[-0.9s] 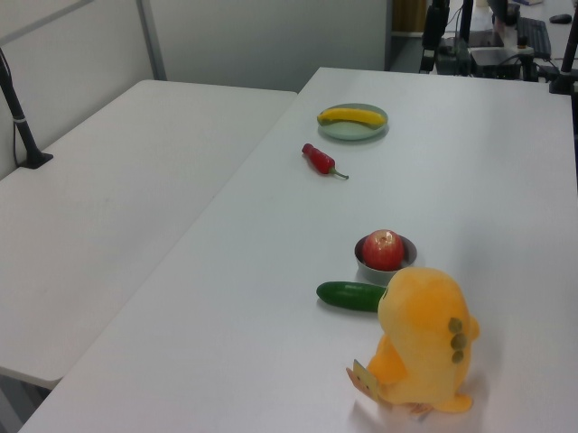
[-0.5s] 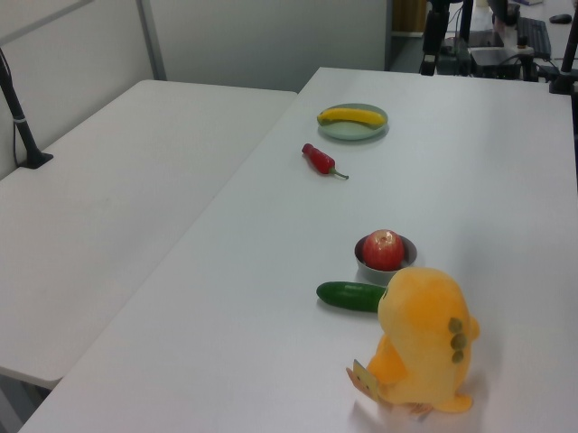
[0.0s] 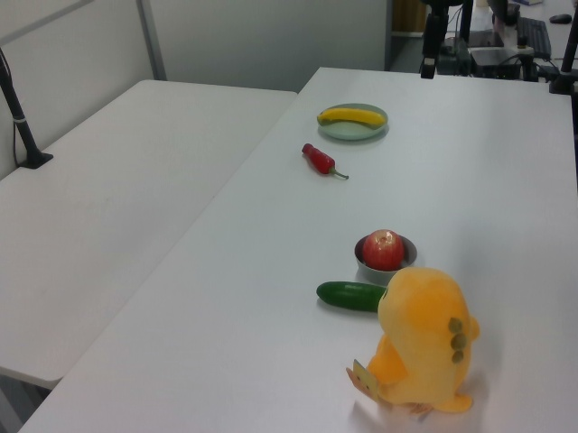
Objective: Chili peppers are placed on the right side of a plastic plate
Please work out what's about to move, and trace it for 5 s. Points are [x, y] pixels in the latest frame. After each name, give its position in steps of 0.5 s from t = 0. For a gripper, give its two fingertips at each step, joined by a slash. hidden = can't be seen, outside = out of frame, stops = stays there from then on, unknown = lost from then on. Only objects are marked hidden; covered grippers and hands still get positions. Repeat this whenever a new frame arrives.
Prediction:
red chili pepper: [321, 161] [321, 161] [321, 161] [321, 161] [321, 161] [321, 161] [321, 161] [318, 160] [317, 160] [311, 132] [328, 87]
gripper: [430, 65]/[426, 78] [407, 72]/[399, 86] [372, 79]/[360, 93] [346, 90]/[328, 103] [330, 112]/[312, 126] [326, 136]/[310, 152] [326, 146]/[312, 162] [320, 156]/[314, 164] [319, 156]/[314, 164] [313, 129]/[307, 137] [330, 82]/[323, 88]

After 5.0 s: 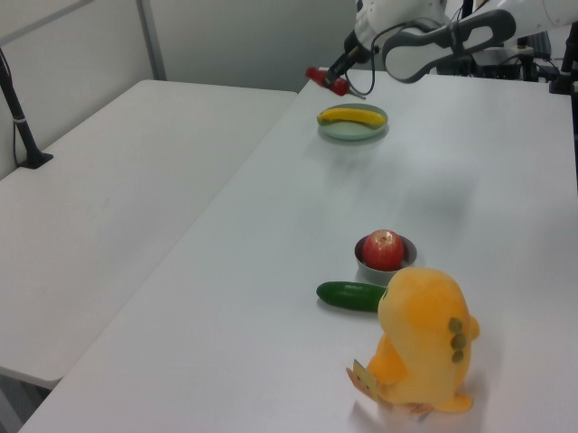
red chili pepper: [330, 82] [351, 68] [365, 76] [374, 90] [374, 98] [376, 104] stops
gripper: [332, 79]/[325, 85] [354, 63]/[347, 69] [367, 73]/[362, 80] [377, 87]/[374, 95] [377, 97]/[375, 105] [380, 87]/[375, 106] [380, 55]/[372, 77] [387, 10]/[373, 28] [409, 3]/[392, 15] [425, 23]/[406, 33] [449, 39]/[431, 49]

